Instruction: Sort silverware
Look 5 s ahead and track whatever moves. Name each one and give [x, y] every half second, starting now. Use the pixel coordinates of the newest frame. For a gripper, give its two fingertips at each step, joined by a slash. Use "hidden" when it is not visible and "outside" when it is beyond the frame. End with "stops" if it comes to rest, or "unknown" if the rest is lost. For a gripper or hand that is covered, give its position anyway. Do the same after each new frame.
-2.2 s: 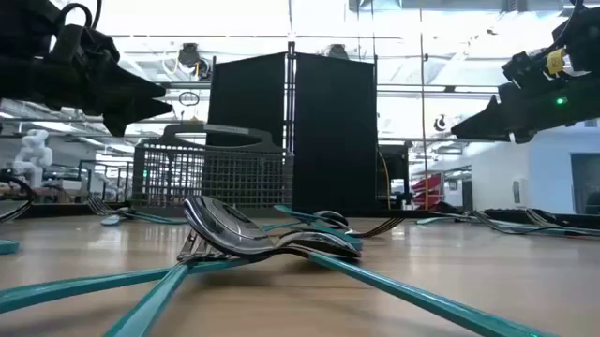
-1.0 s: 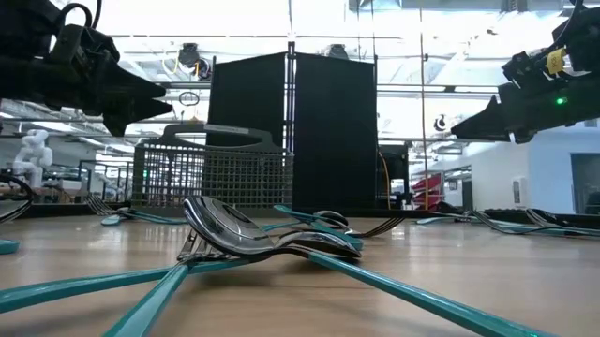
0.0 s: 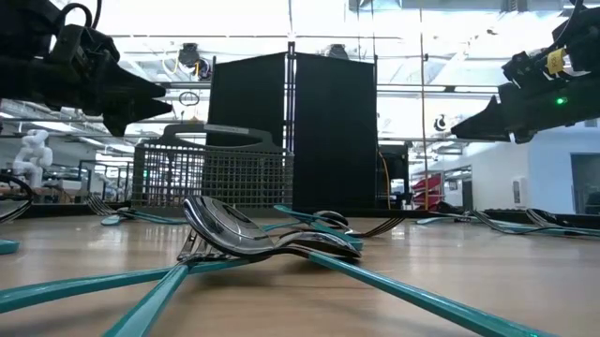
robot's left gripper: [171, 109]/[166, 95] [171, 109]/[166, 95] [171, 105]/[166, 92] [170, 100]/[163, 81] [189, 73]/[176, 54] [225, 59]/[207, 36] [156, 74]/[133, 49] [37, 144]/outside outside outside outside
robot's right gripper: [452, 131]/[456, 134] [452, 131]/[456, 134] [451, 126]/[455, 130] [446, 75]/[445, 90] [433, 58]/[429, 76] [409, 69]/[406, 85] [411, 61]/[404, 78] [417, 38]/[408, 58] [416, 41]/[408, 61] [416, 47]/[408, 66] [416, 49]/[408, 68]

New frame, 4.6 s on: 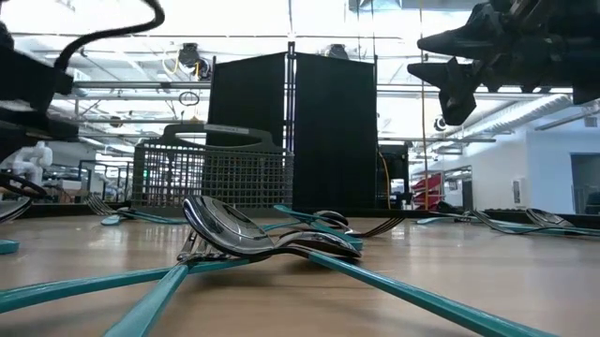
teal-handled utensil: [2, 246] [4, 245] hidden hidden [190, 91] [183, 96] [187, 103] [193, 120] [196, 135] [193, 165] [193, 177]
robot's left gripper: outside outside outside outside [189, 92]/[188, 93] [188, 94]/[187, 94] [180, 105]/[179, 105] [195, 118]/[193, 118] [195, 138]/[192, 138] [199, 141]/[188, 143] [212, 125]/[197, 130]
robot's right gripper: [416, 47]/[408, 67] [416, 49]/[408, 69] [416, 49]/[408, 68] [416, 48]/[408, 68] [416, 48]/[408, 68] [417, 54]/[409, 74] [417, 62]/[409, 81] stops

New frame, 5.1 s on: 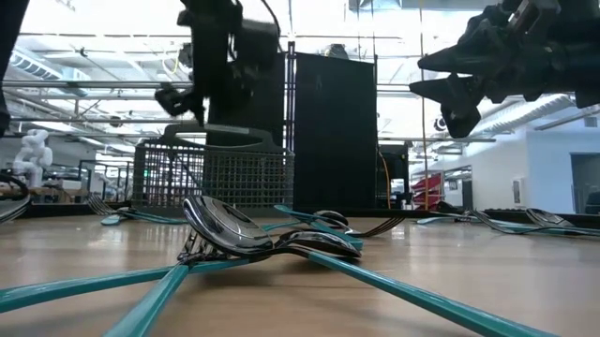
robot's left gripper: [216, 117]/[202, 123] [260, 63]/[258, 56] outside outside [285, 65]/[276, 56] [355, 98]/[350, 94] [375, 46]/[373, 38] [298, 11]/[298, 3] [289, 5]/outside stops
robot's right gripper: [418, 65]/[410, 84] [418, 64]/[410, 84] [418, 67]/[411, 87] [414, 93]/[411, 111] [400, 100]/[401, 116] [410, 104]/[407, 123] [419, 86]/[413, 108] [436, 120]/[442, 130] [525, 180]/[537, 181] [560, 207]/[571, 202] [547, 213]/[558, 210]

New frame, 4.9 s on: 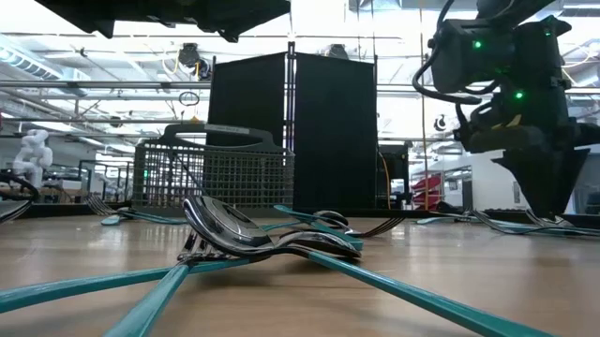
teal-handled fork: [544, 228] [544, 228] [544, 228] [544, 229] [547, 230] [511, 206] [424, 116] [379, 36] [383, 28] [370, 17] [364, 11]
robot's left gripper: [289, 5]/outside [288, 6]/outside [288, 7]/outside [288, 8]/outside [288, 10]/[285, 1] [288, 10]/[284, 1] [294, 19]/[295, 3] [308, 13]/[304, 10] outside [342, 2]/[336, 34] outside/[349, 15]
robot's right gripper: [547, 213]/[559, 209] [538, 212]/[543, 211] [547, 227]/[557, 224] [559, 233]/[569, 230] [570, 241]/[572, 241] [501, 202]/[502, 202] [372, 86]/[373, 86] [361, 18]/[361, 19] [356, 28]/[357, 30] [352, 12]/[352, 14] [352, 12]/[352, 14]

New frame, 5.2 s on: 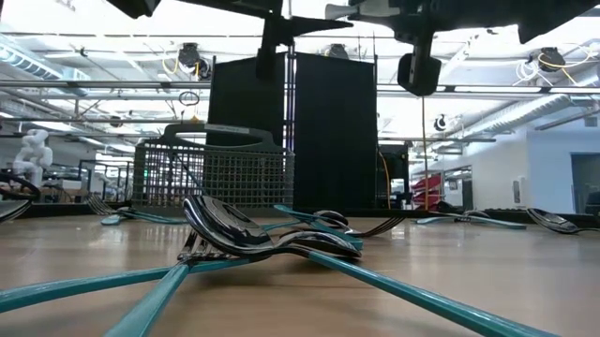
teal-handled fork: [364, 10] [363, 8] [359, 7] [353, 6] [337, 6] [313, 20] [282, 22] [264, 37] [244, 59] [211, 88] [196, 104]
robot's left gripper: outside/[354, 25] [362, 0]/[356, 30] [360, 6]/[353, 35] [358, 8]/[356, 18] [353, 15]/[352, 19] [335, 31]/[335, 33] [275, 18]/[276, 18] [271, 52]/[272, 51] [252, 74]/[253, 73] [205, 97]/[206, 96] [200, 116]/[201, 116]
robot's right gripper: [352, 10]/[352, 12] [353, 6]/[353, 9] [351, 2]/[351, 4] [349, 6]/[349, 9] outside/[351, 12] outside/[402, 15] [431, 84]/[434, 93] [432, 139]/[435, 144] [424, 131]/[428, 137] [436, 133]/[438, 140] [414, 96]/[415, 107]

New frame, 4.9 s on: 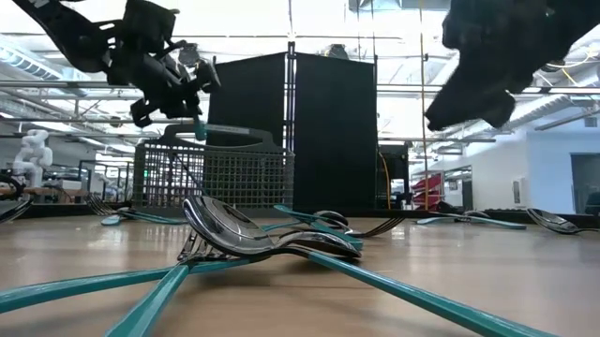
teal-handled fork: [196, 103] [194, 110] [187, 138] [182, 161] stops
robot's left gripper: [199, 114]/[201, 113] [198, 116]/[199, 116] [196, 117]/[202, 115] [191, 100]/[197, 98] [175, 71]/[181, 68] [236, 16]/[236, 8] outside outside [325, 14]/[323, 6] [318, 60]/[317, 56] [318, 63]/[316, 59]
robot's right gripper: [425, 113]/[427, 122] [399, 68]/[399, 80] [396, 71]/[397, 83] [397, 72]/[397, 84] [397, 72]/[397, 83] [394, 72]/[395, 84] [388, 107]/[392, 116] [379, 116]/[384, 125] [379, 114]/[383, 123] [410, 166]/[417, 169] [454, 199]/[465, 197]

